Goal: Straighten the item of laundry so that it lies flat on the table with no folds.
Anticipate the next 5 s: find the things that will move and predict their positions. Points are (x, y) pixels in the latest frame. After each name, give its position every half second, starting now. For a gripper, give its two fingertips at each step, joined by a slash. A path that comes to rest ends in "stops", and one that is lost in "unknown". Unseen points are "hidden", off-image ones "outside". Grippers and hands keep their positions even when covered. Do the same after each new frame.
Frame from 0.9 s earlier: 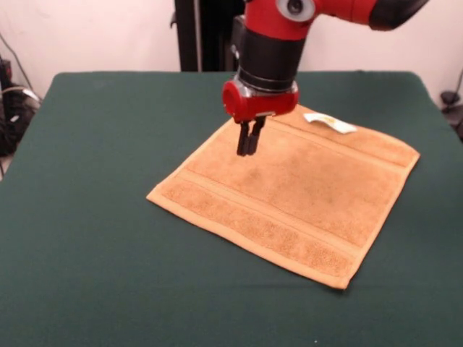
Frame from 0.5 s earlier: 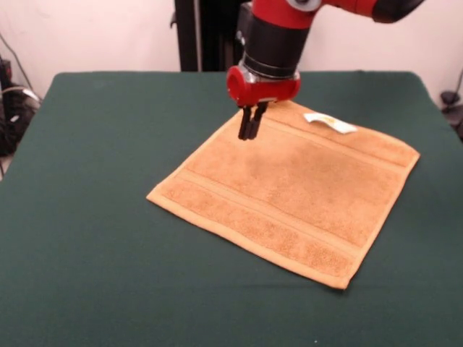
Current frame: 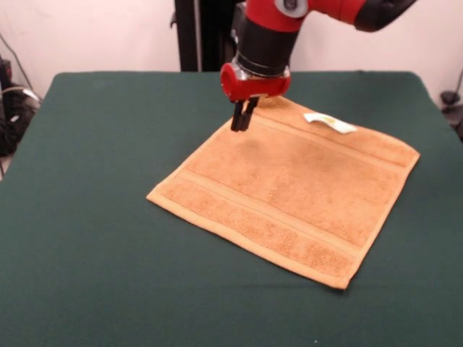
gripper: (238, 130)/(238, 130) (236, 121)/(236, 121) (243, 110)/(243, 110) (248, 110)/(248, 110) (249, 109)/(249, 109) (249, 107)/(249, 107) (253, 106)/(253, 106) (254, 107)/(254, 107) (253, 107)/(253, 107) (250, 107)/(250, 107) (248, 96)/(248, 96)

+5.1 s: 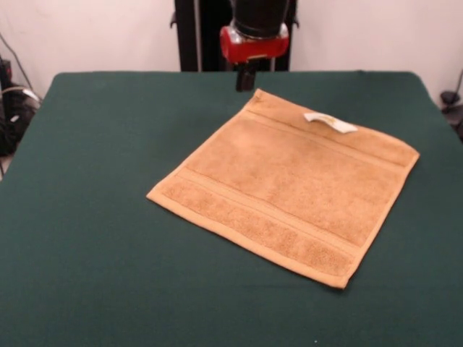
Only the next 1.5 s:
gripper: (244, 91)/(244, 91) (221, 74)/(221, 74) (220, 79)/(220, 79) unknown

